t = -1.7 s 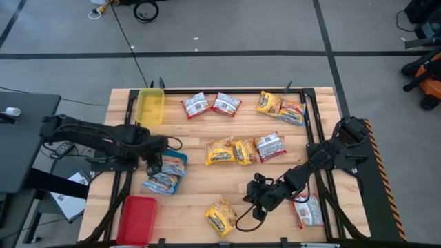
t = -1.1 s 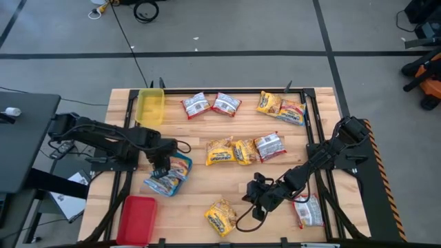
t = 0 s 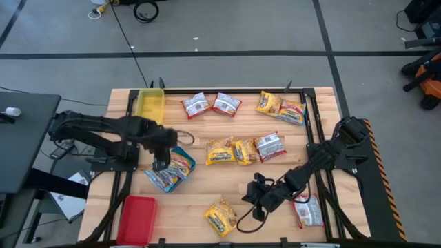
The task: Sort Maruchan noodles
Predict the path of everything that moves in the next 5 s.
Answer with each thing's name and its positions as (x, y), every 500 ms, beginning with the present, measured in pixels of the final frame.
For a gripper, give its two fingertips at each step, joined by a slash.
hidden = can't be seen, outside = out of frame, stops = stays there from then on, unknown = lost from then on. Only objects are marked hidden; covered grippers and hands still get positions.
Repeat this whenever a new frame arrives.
blue plastic bin: (173, 169) (173, 169) (173, 169) (173, 169) (170, 178) (167, 182) (161, 179) (155, 169) (154, 165) stops
light blue noodle packet: (158, 181) hidden hidden (158, 181) (154, 188) (151, 192) (150, 191) (148, 183) (147, 179) stops
light blue noodle packet: (165, 176) hidden hidden hidden (162, 182) (158, 185) (154, 183) (151, 175) (150, 172) stops
light blue noodle packet: (177, 165) (177, 165) (177, 165) (177, 165) (175, 169) (170, 172) (163, 168) (157, 158) (153, 156) stops
robot's left gripper: (168, 152)/(168, 160) (177, 162)/(175, 171) (177, 164)/(173, 175) (177, 159)/(174, 166) (174, 168)/(174, 169) (166, 171)/(166, 172) (163, 169)/(163, 169) (157, 152)/(157, 153) (153, 148)/(153, 151) (147, 154)/(148, 159) (159, 140)/(161, 145)

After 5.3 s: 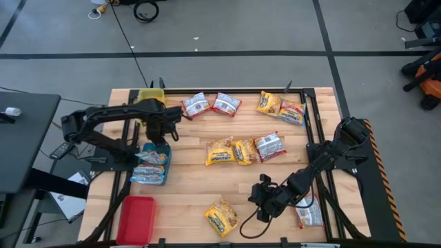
light blue noodle packet with pink label: (291, 112) (291, 112) (291, 112) (291, 112) (291, 112) (291, 112) (291, 112) (291, 112) (290, 112) (258, 123) (243, 156)
robot's left gripper: (156, 144)/(159, 149) (148, 158)/(152, 162) (151, 153)/(154, 157) (186, 137)/(188, 141) (207, 134)/(208, 139) (208, 137)/(210, 142) (208, 137)/(210, 142) (208, 137)/(210, 142) (209, 138)/(211, 143) (218, 147)/(218, 154) (230, 163)/(228, 177)
robot's right gripper: (249, 201)/(249, 200) (249, 201)/(249, 200) (249, 201)/(249, 200) (255, 184)/(255, 183) (277, 138)/(278, 137) (288, 127)/(291, 121) (295, 124)/(301, 117) (293, 122)/(299, 118) (294, 118)/(295, 117) (269, 134)/(269, 134) (249, 167)/(249, 166)

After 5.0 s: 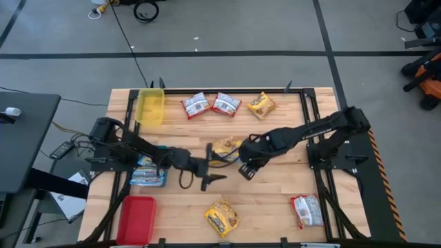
light blue noodle packet with pink label: (243, 156) (240, 163) hidden (239, 168) (237, 166) (222, 160) (162, 150) (148, 149) (154, 154) (153, 155) (150, 155)
robot's left gripper: (230, 163)/(228, 177) (242, 168)/(239, 182) (245, 164)/(243, 178) (249, 167)/(247, 178) (246, 168)/(245, 172) (231, 161)/(231, 163) (167, 147)/(167, 149) (153, 145)/(154, 147) (158, 153)/(158, 155) (160, 152)/(160, 153) (151, 148)/(152, 149)
robot's right gripper: (249, 167)/(249, 166) (247, 176)/(247, 176) (248, 178)/(249, 178) (248, 175)/(248, 175) (245, 172)/(246, 170) (261, 164)/(262, 161) (258, 173)/(259, 170) (256, 180)/(257, 177) stops

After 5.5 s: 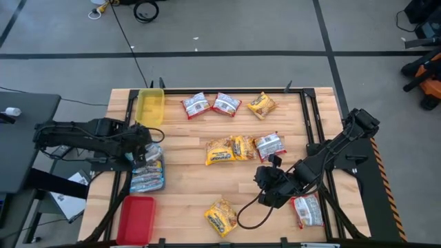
robot's left gripper: (148, 151)/(148, 152) (145, 151)/(145, 152) (144, 152)/(144, 152) (146, 156)/(146, 156) (151, 158)/(151, 158) (151, 153)/(151, 153) (150, 158)/(150, 164) (156, 172)/(157, 178) (153, 167)/(154, 173) (152, 170)/(152, 175) (146, 177)/(146, 177)
robot's right gripper: (254, 180)/(255, 177) (254, 179)/(255, 176) (251, 172)/(252, 170) (247, 168)/(249, 165) (248, 175)/(249, 173) (252, 181)/(253, 178) (253, 181)/(254, 178) (258, 190)/(259, 187) (260, 192)/(261, 189) (262, 188)/(262, 185) (261, 186)/(262, 183)

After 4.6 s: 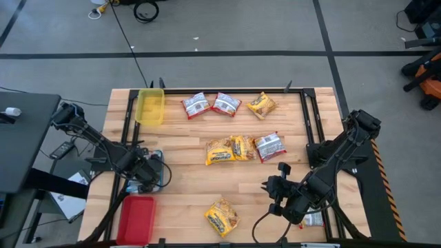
light blue noodle packet with pink label: (146, 160) (145, 163) (144, 162) (145, 161) (146, 161) (148, 160) (149, 158) (149, 157) (149, 155) (150, 152) (150, 151)
robot's left gripper: (151, 173)/(151, 175) (144, 174)/(144, 174) (154, 170)/(154, 170) (160, 165)/(160, 169) (160, 170)/(160, 174) (159, 169)/(160, 178) (157, 167)/(159, 176) (157, 174)/(157, 177) (150, 176)/(150, 176) (154, 173)/(154, 173) (149, 176)/(149, 176)
robot's right gripper: (262, 187)/(263, 184) (261, 185)/(262, 182) (261, 185)/(262, 182) (261, 186)/(262, 183) (265, 184)/(266, 181) (263, 182)/(264, 179) (250, 181)/(251, 178) (239, 188)/(239, 185) stops

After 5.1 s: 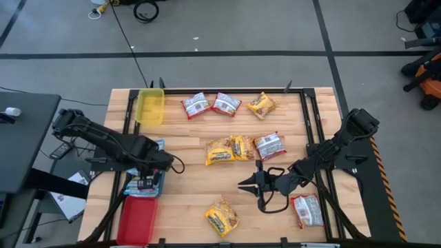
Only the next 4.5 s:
blue plastic bin: (146, 177) (147, 176) (150, 172) (150, 171) (150, 171) (149, 171) (149, 172) (148, 173) (147, 170) (146, 168)
light blue noodle packet: (144, 174) (146, 172) (149, 168) (149, 165) (149, 165) (148, 166) (147, 167) (146, 169) (144, 167) (143, 166)
robot's left gripper: (148, 175)/(148, 175) (158, 160)/(158, 160) (160, 156)/(160, 156) (149, 142)/(150, 147) (142, 133)/(147, 142) (148, 144)/(151, 152) (149, 154)/(149, 154) (144, 161)/(144, 161) (152, 166)/(152, 166) (142, 161)/(142, 161)
robot's right gripper: (238, 188)/(238, 185) (238, 188)/(238, 185) (238, 189)/(238, 186) (239, 188)/(239, 185) (239, 190)/(239, 187) (242, 196)/(242, 193) (242, 194)/(242, 191) (241, 192)/(241, 189) stops

